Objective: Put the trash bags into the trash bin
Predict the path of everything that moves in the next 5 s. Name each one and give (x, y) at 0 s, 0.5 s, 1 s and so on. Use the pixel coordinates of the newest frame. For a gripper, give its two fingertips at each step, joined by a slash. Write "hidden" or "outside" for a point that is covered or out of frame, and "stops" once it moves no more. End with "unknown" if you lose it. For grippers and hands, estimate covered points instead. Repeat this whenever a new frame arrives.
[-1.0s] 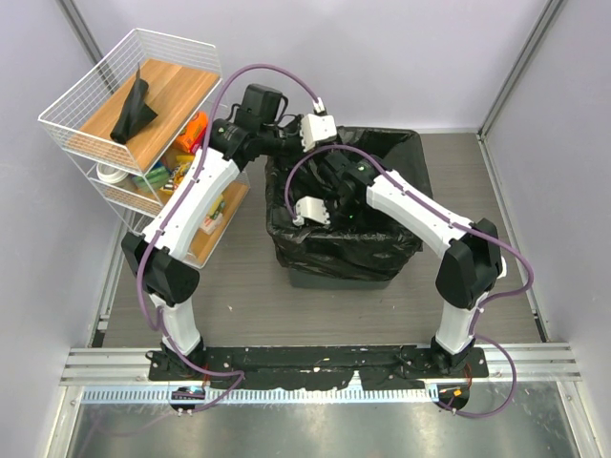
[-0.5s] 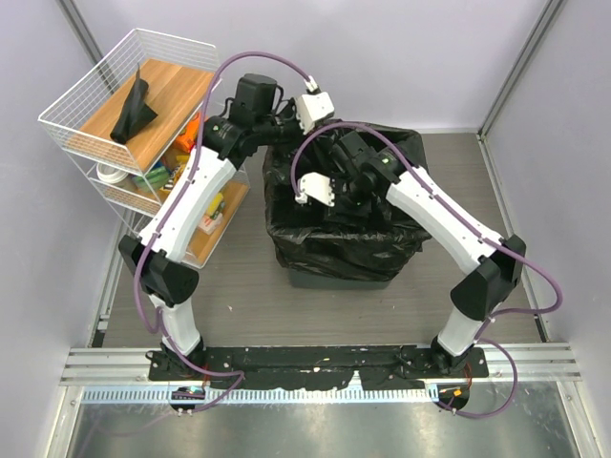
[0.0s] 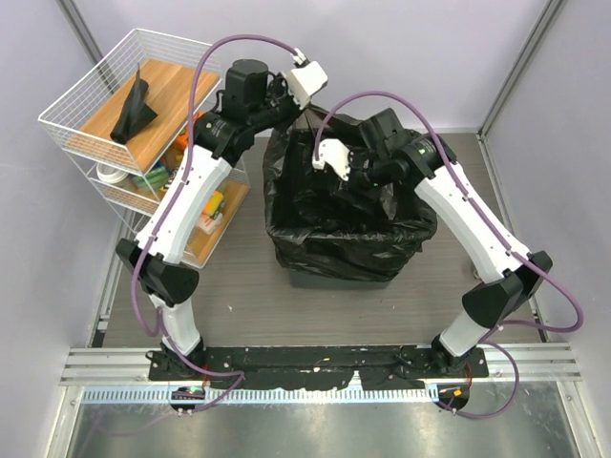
robot's left gripper: (302, 106)/(302, 106) (295, 105)/(296, 106) (281, 88)/(302, 116) (286, 86)/(310, 118) (286, 103)/(308, 135) (281, 110)/(303, 143) (284, 104)/(307, 136) (295, 92)/(321, 119) (291, 87)/(319, 113) (246, 65)/(285, 88) (203, 117)/(244, 131)
robot's right gripper: (348, 207)/(353, 183) (350, 200)/(357, 176) (349, 199)/(356, 175) (344, 190)/(354, 165) (363, 181)/(375, 156) (369, 214)/(377, 193) (365, 193)/(375, 170) (365, 187)/(377, 162) (369, 178)/(384, 152) (393, 141)/(427, 116) (461, 137)/(507, 131)

